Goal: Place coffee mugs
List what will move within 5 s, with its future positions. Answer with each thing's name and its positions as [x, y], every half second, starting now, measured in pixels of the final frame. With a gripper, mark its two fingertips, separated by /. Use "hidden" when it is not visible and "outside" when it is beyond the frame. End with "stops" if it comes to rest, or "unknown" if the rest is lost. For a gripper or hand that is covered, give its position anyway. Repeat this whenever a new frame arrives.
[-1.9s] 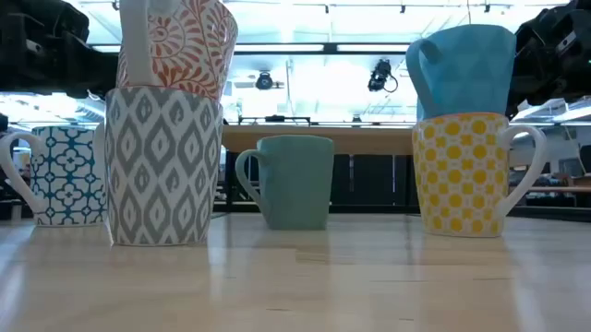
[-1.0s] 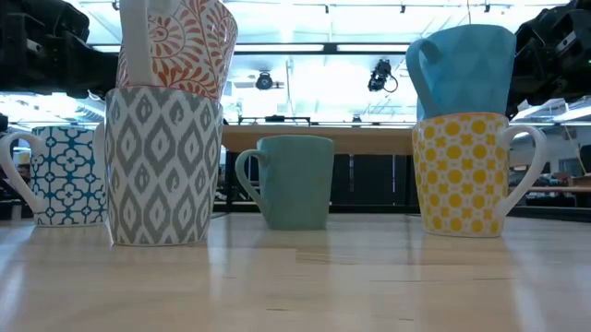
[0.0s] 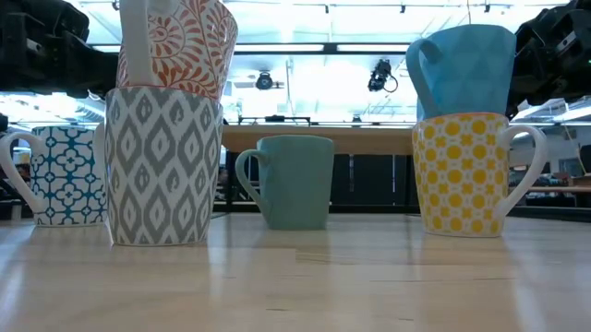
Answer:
robot's right gripper: [466, 83]/[459, 94] [466, 82]/[458, 93] [468, 23]/[459, 39] outside outside outside/[414, 2] [419, 13]/[411, 33] [422, 30]/[411, 48] [432, 69]/[421, 82] [437, 83]/[427, 96] [431, 91]/[428, 95]

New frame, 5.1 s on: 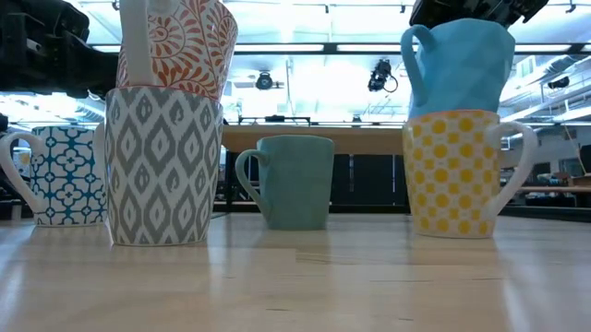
blue faceted mug: [456, 79] [434, 50] [403, 11] [387, 32] [386, 86] [390, 109] [392, 113] stops
robot's right gripper: [430, 92]/[427, 96] [413, 57]/[411, 60] [393, 3]/[392, 5] [383, 25]/[383, 26] [397, 90]/[398, 90] [401, 110]/[402, 111] [401, 110]/[402, 111] [400, 115]/[401, 116] stops

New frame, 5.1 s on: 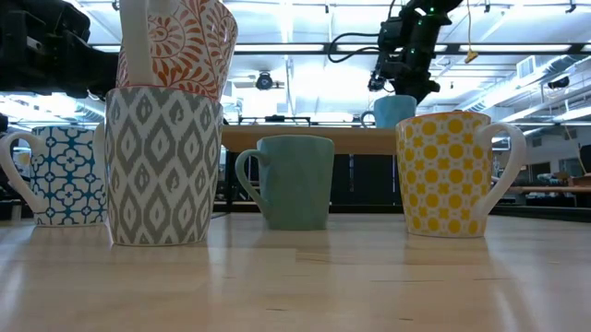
robot's right gripper: [398, 116]/[404, 118] [397, 116]/[405, 119] [396, 112]/[404, 115] [388, 80]/[396, 83] [353, 30]/[357, 42] outside outside outside/[315, 14] [328, 63]/[310, 73] [315, 48]/[300, 58] [317, 117]/[304, 119]

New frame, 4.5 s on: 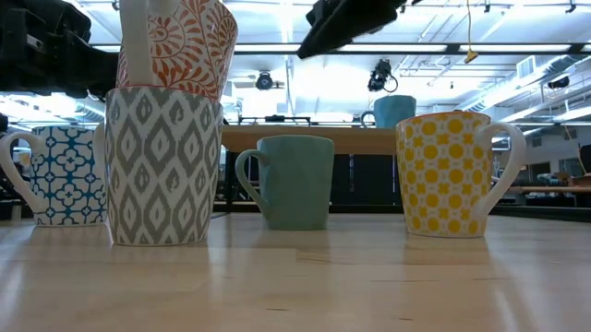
green faceted mug: [290, 183] [299, 183] [307, 183] [315, 182] [318, 178] [314, 182] stops
robot's right gripper: [315, 48]/[300, 58] [317, 117]/[304, 119] [324, 163]/[313, 162] [322, 158]/[321, 159] [311, 150]/[313, 154] [303, 145]/[307, 152] [297, 138]/[304, 153] [298, 100]/[302, 126] [304, 70]/[308, 96] [332, 107]/[342, 120] [331, 123]/[341, 135]

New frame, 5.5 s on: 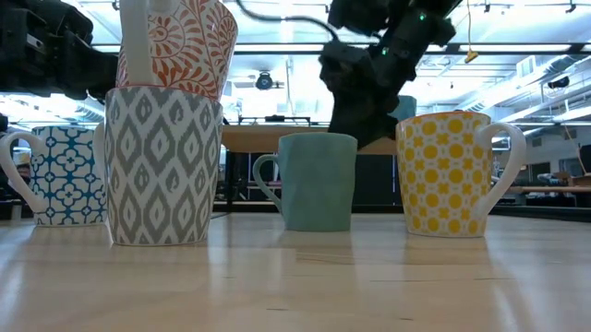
green faceted mug: [312, 182] [322, 182] [325, 173] [325, 100] [327, 64] [338, 90] [342, 95] [349, 105] stops
robot's right gripper: [327, 153]/[338, 163] [329, 170]/[338, 178] [338, 170]/[340, 171] [340, 94]/[342, 96] [339, 71]/[342, 73] [355, 92]/[359, 93] [358, 95]/[362, 96] [367, 105]/[371, 106] [367, 105]/[372, 106] stops

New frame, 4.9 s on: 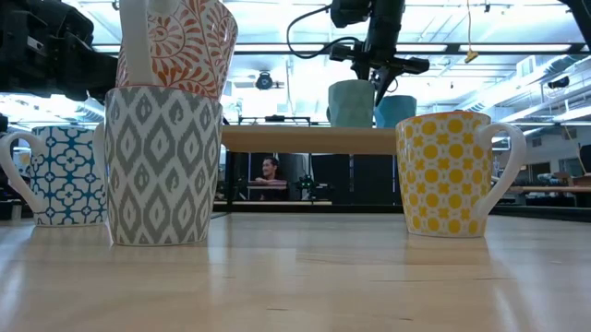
robot's right gripper: [363, 105]/[376, 107] [359, 98]/[371, 101] [343, 60]/[354, 66] [315, 24]/[322, 33] [326, 65]/[332, 68] [331, 83]/[338, 85] [334, 87]/[339, 88] [337, 92]/[343, 93] [340, 95]/[346, 96] [333, 83]/[338, 83] [310, 39]/[314, 44]

